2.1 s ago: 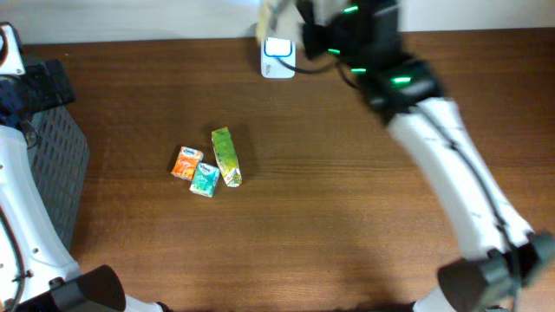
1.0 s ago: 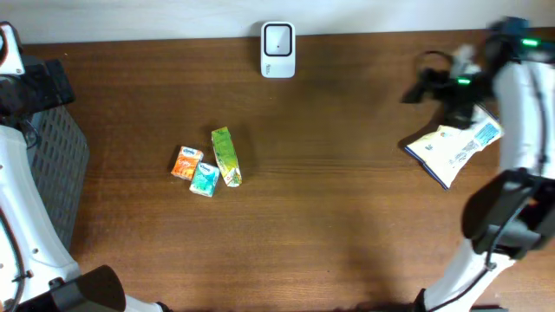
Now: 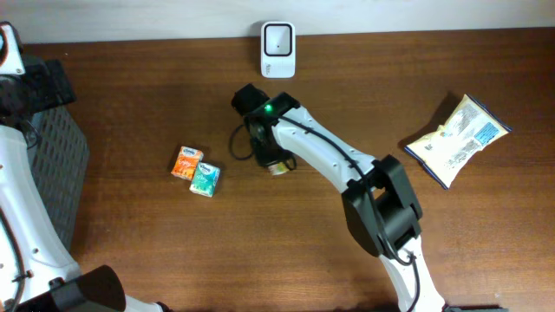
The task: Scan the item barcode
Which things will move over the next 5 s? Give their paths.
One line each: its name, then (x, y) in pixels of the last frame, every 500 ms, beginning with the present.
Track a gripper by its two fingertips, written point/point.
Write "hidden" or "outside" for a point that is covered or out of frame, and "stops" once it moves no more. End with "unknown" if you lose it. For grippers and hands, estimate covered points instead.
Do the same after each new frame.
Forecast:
green snack pouch: (272, 147) (277, 151) (278, 153) (277, 152) (280, 173) (271, 177) (267, 175) (274, 143) (296, 83) hidden (296, 30)
robot's right gripper: (281, 155)/(281, 155) (250, 192)/(267, 174) (285, 147)/(311, 142) (283, 164)/(284, 164) (263, 190)/(282, 174) (269, 175)/(296, 164) (278, 194)/(279, 193) (273, 158)/(273, 158) (299, 107)/(299, 107) (298, 41)/(299, 41) (309, 43)/(309, 43)

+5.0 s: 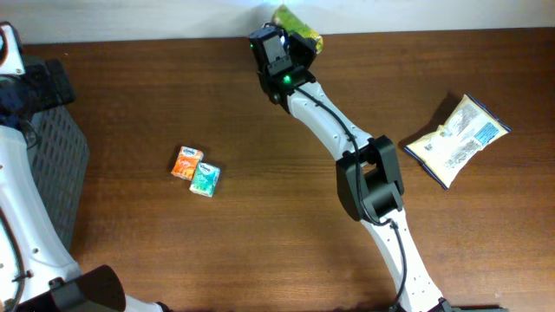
green snack pouch: (297, 29) (290, 32) (290, 21) (374, 66) (395, 124) (399, 134) stops
teal tissue pack: (205, 179) (205, 179) (205, 179) (205, 179) (205, 179) (205, 179) (240, 174) (288, 167) (278, 167) (239, 163) (265, 170)
robot's right gripper: (310, 42)/(310, 42) (305, 35)/(305, 34) (305, 33)/(305, 33) (382, 67)/(383, 67) (394, 135)/(418, 146) (190, 165)/(214, 158) (207, 196)/(232, 186) (264, 166)/(290, 162) (288, 167)/(290, 167) (214, 170)/(214, 170) (263, 171)/(273, 170)

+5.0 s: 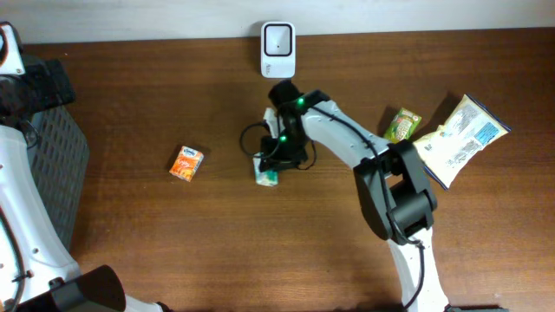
teal tissue pack: (265, 170) (245, 165) (237, 188) (227, 197) (228, 198) (271, 140) (305, 94) hidden hidden hidden hidden
robot's right gripper: (263, 171)/(273, 170) (246, 168)/(246, 168) (270, 174)/(284, 175) (237, 187)/(248, 187) (230, 204)/(241, 201) (242, 173)/(243, 173) (320, 98)/(320, 98) (311, 24)/(312, 24) (292, 32)/(292, 32) (295, 35)/(295, 35) (293, 38)/(293, 38)

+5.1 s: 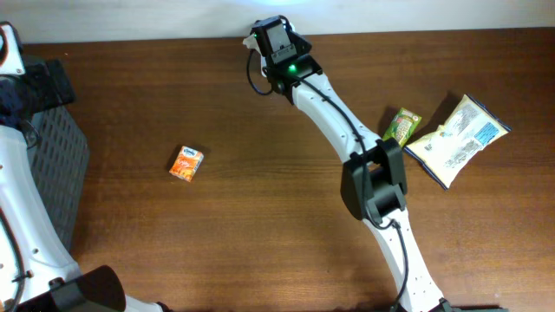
orange tissue pack: (186, 164) (186, 164) (186, 164) (210, 161) (250, 158) hidden (302, 158) (308, 157) (304, 151) (289, 152) (279, 141)
robot's right gripper: (293, 46)/(293, 46) (420, 120)/(420, 120) (340, 82)/(374, 90) (180, 154)/(205, 146) (213, 160)/(213, 160) (308, 174)/(329, 171) (291, 175)/(291, 175) (308, 134)/(329, 133) (319, 164)/(319, 164) (308, 142)/(325, 147) (284, 159)/(284, 159)

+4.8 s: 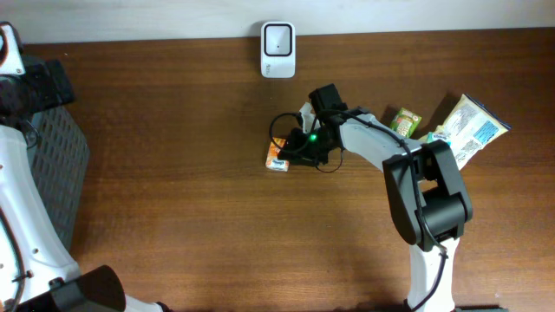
orange tissue pack: (278, 154) (279, 122) (298, 60) (309, 60) (313, 69) (311, 108) (274, 35) hidden hidden hidden (373, 69)
robot's right gripper: (280, 158)/(290, 161) (283, 128)/(283, 128) (305, 66)/(305, 66) (326, 57)/(326, 57) (317, 81)/(317, 81) (314, 115)/(314, 115) (280, 30)/(281, 30) (290, 40)/(290, 40) (286, 35)/(286, 34) (279, 49)/(280, 48) (441, 114)/(444, 115)

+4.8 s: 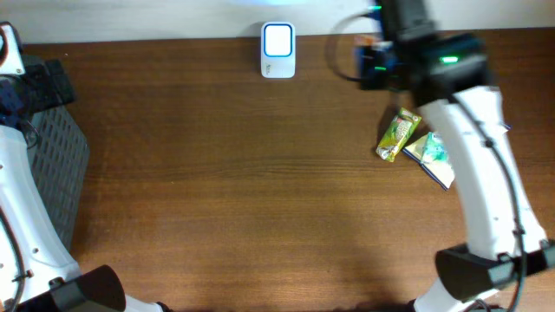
orange tissue pack: (369, 50) (378, 96) (388, 142) (398, 187) stops
robot's left gripper: (3, 96)/(60, 80) (3, 96)/(60, 80) (3, 96)/(60, 80) (3, 96)/(60, 80) (3, 96)/(60, 80) (3, 96)/(60, 80) outside/(57, 91) (110, 157)/(165, 164) (128, 196)/(178, 200) stops
robot's right gripper: (391, 75)/(392, 75) (399, 117)/(441, 133) (430, 38)/(485, 54) (464, 50)/(533, 53) (402, 177)/(449, 175) (389, 189)/(433, 186) stops

